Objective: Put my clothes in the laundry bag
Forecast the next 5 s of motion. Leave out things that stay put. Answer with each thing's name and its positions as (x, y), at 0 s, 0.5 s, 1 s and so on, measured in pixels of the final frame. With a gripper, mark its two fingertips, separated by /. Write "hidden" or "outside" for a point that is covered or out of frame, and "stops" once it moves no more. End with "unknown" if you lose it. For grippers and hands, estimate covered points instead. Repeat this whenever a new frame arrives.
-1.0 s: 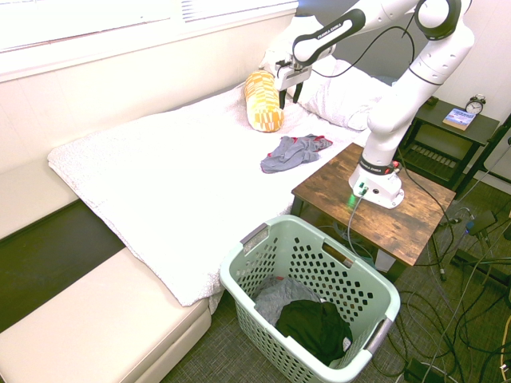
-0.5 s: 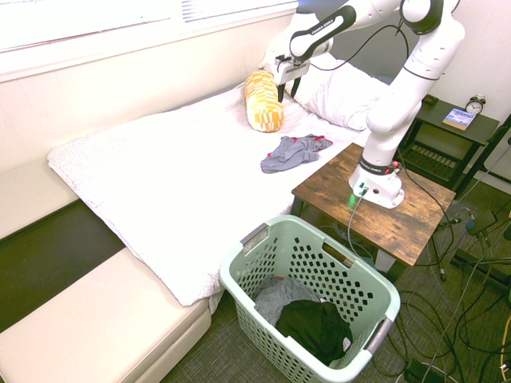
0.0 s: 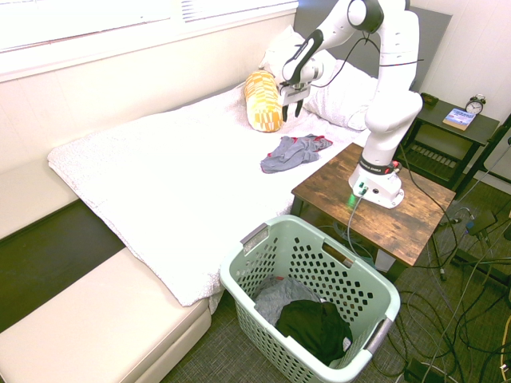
gray garment with red trim: (294, 153) (294, 153) (294, 153) (294, 154) (294, 154) (294, 153) (290, 147) (278, 134) (269, 135) (289, 180) (302, 194)
robot gripper: (285, 121)/(296, 117) (294, 146)/(305, 141) (292, 162)/(301, 153) (290, 163)/(298, 155) (291, 160)/(296, 155) (291, 158)/(294, 155) (286, 138)/(288, 136) (277, 110)/(278, 109) (271, 107)/(272, 105) (305, 142)/(306, 139) (316, 158)/(317, 156)

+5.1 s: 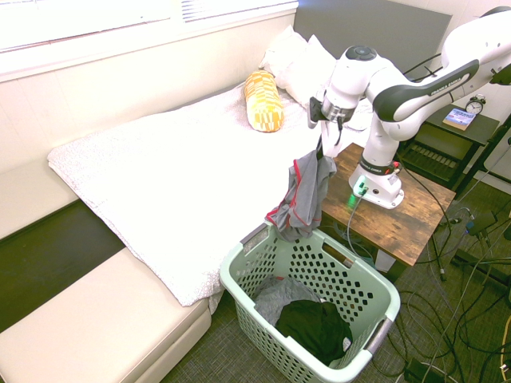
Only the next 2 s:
gray garment with red trim: (303, 196) (309, 213) (305, 242) (295, 290) (295, 290)
robot gripper: (318, 160)/(319, 158) (331, 180)/(330, 178) (332, 189)/(331, 184) (330, 188)/(328, 179) (304, 125)/(307, 121)

